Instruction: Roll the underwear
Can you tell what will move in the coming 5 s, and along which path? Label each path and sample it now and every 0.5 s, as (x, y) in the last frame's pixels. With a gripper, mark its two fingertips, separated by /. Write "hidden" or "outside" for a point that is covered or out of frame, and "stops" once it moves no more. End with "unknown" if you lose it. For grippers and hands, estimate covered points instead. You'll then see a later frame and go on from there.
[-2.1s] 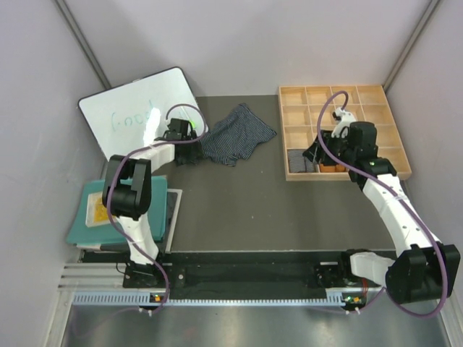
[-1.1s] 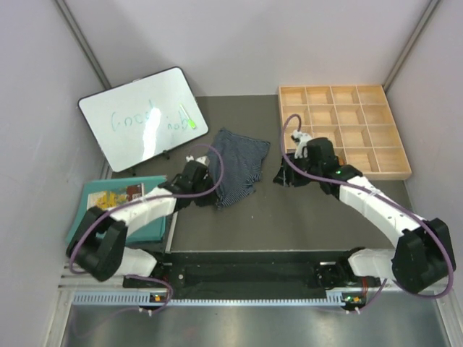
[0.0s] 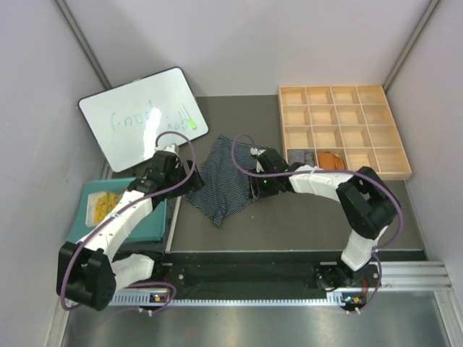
navy striped underwear: (229, 179) (233, 179) (237, 179) (238, 179) (239, 179) (239, 179) (239, 180) (239, 182) (238, 183) (236, 190) (238, 186)
robot's left gripper: (184, 191)/(203, 184) (183, 193)/(202, 187) (186, 203)/(202, 197) (191, 206)/(202, 202) (198, 203)/(198, 203) (199, 203)/(199, 203) (198, 204)/(198, 204) (196, 206)/(196, 206) (196, 208)/(196, 208) (190, 207)/(190, 207) (198, 189)/(198, 189)
robot's right gripper: (250, 198)/(259, 195) (262, 194)/(262, 194) (275, 191)/(275, 191) (263, 191)/(273, 188) (238, 224)/(245, 219) (233, 227)/(240, 223) (248, 223)/(252, 220) (243, 231)/(252, 224) (241, 227)/(244, 224) (251, 239)/(251, 239) (258, 209)/(258, 209)

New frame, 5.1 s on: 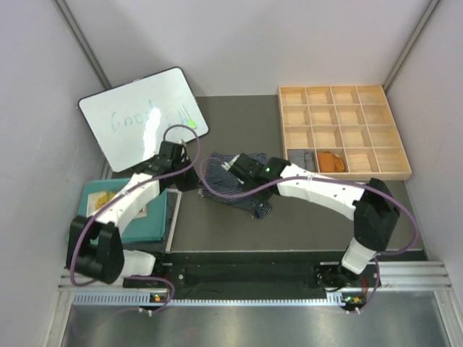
navy striped underwear: (238, 184) (238, 180) (239, 175) (239, 173) (239, 172) (239, 171) (238, 174) (236, 178) (233, 176) (230, 173) (230, 177)
robot's left gripper: (201, 185)/(202, 185) (206, 169)/(206, 169) (208, 159)/(208, 159) (207, 156)/(207, 156) (199, 159)/(212, 152) (200, 177)/(211, 171) (205, 181)/(209, 178) (205, 195)/(211, 193) (195, 189)/(212, 182) (197, 172)/(215, 167) (201, 171)/(219, 167)
robot's right gripper: (261, 198)/(261, 198) (263, 172)/(263, 172) (264, 159)/(264, 159) (265, 155)/(265, 155) (259, 153)/(271, 142) (260, 179)/(275, 173) (261, 189)/(272, 187) (267, 189)/(269, 189) (260, 165)/(272, 159) (250, 168)/(266, 167) (245, 178)/(259, 181)

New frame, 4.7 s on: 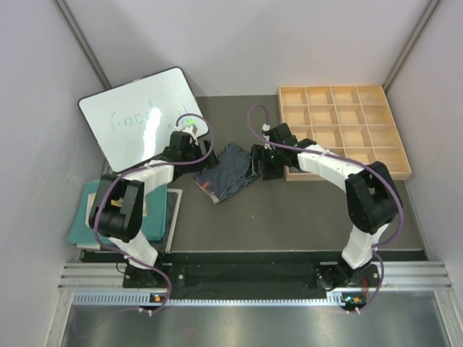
navy striped underwear: (229, 173) (231, 181) (233, 189) stops
robot's left gripper: (200, 167)/(218, 163) (202, 174)/(220, 170) (214, 210)/(232, 206) (204, 212)/(221, 207) (207, 220)/(219, 216) (213, 218)/(217, 216) (214, 217)/(217, 217) (214, 218)/(216, 217) (214, 218)/(217, 217) (211, 217)/(219, 215) (215, 216)/(215, 216)
robot's right gripper: (247, 177)/(262, 178) (244, 181)/(258, 184) (244, 173)/(258, 175) (255, 186)/(270, 187) (254, 210)/(266, 211) (255, 210)/(264, 211) (257, 211)/(265, 210) (249, 205)/(262, 206) (251, 212)/(256, 212) stops

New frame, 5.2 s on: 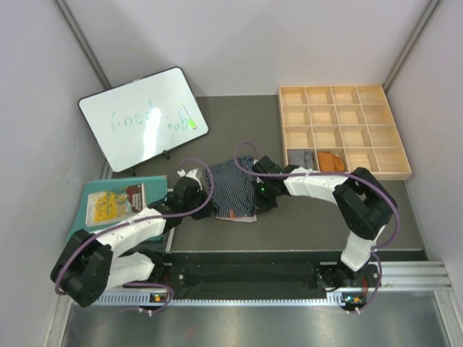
navy striped underwear: (234, 189) (240, 188) (245, 189) (246, 189) (246, 189) (245, 189) (242, 188) stops
robot's left gripper: (217, 211)/(217, 211) (231, 205)/(231, 205) (247, 209)/(247, 209) (251, 211)/(251, 211) (249, 211)/(258, 210) (250, 207)/(263, 206) (221, 192)/(236, 188) (209, 195)/(223, 188) (211, 190)/(224, 183) (214, 181)/(221, 177) (217, 176)/(217, 176)
robot's right gripper: (254, 214)/(254, 214) (254, 214)/(254, 214) (254, 214)/(254, 214) (254, 214)/(257, 214) (259, 209)/(268, 210) (266, 210)/(278, 211) (253, 209)/(267, 211) (251, 213)/(264, 215) (254, 214)/(257, 215) stops

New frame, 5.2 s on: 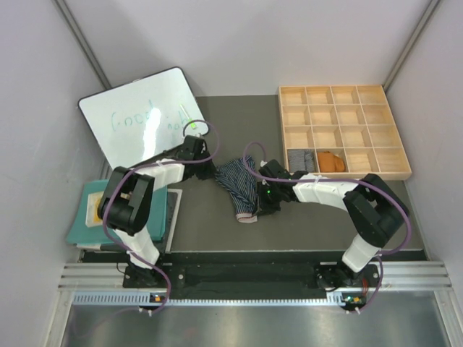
navy striped underwear: (241, 187) (245, 188) (248, 189) (249, 189) (249, 189) (248, 189) (249, 190) stops
robot's left gripper: (218, 174)/(218, 174) (233, 164)/(233, 164) (244, 161)/(244, 161) (250, 161)/(259, 157) (252, 166)/(262, 162) (250, 174)/(259, 171) (254, 184)/(263, 181) (256, 183)/(269, 179) (241, 193)/(256, 189) (234, 216)/(247, 210) (234, 219)/(243, 213)

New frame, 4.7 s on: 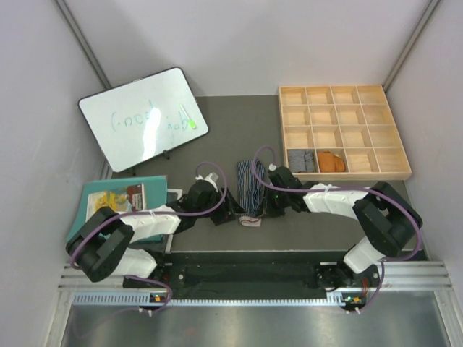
navy striped underwear: (250, 193) (250, 193) (250, 195) (249, 203) (247, 209) (245, 211) (245, 212) (245, 210) (242, 208) stops
robot's left gripper: (236, 217)/(246, 212) (237, 217)/(245, 212) (243, 215)/(243, 215) (238, 227)/(238, 227) (231, 233)/(231, 233) (229, 235)/(229, 235) (228, 235)/(230, 234) (215, 221)/(226, 213) (219, 209)/(226, 206) (222, 210)/(229, 209) (227, 214)/(231, 213)
robot's right gripper: (257, 216)/(257, 216) (256, 217)/(256, 217) (256, 217)/(259, 217) (239, 232)/(250, 220) (232, 248)/(241, 231) (230, 248)/(236, 237) (231, 243)/(231, 243) (230, 236)/(230, 236) (231, 226)/(231, 226) (234, 222)/(234, 222) (235, 221)/(235, 221)

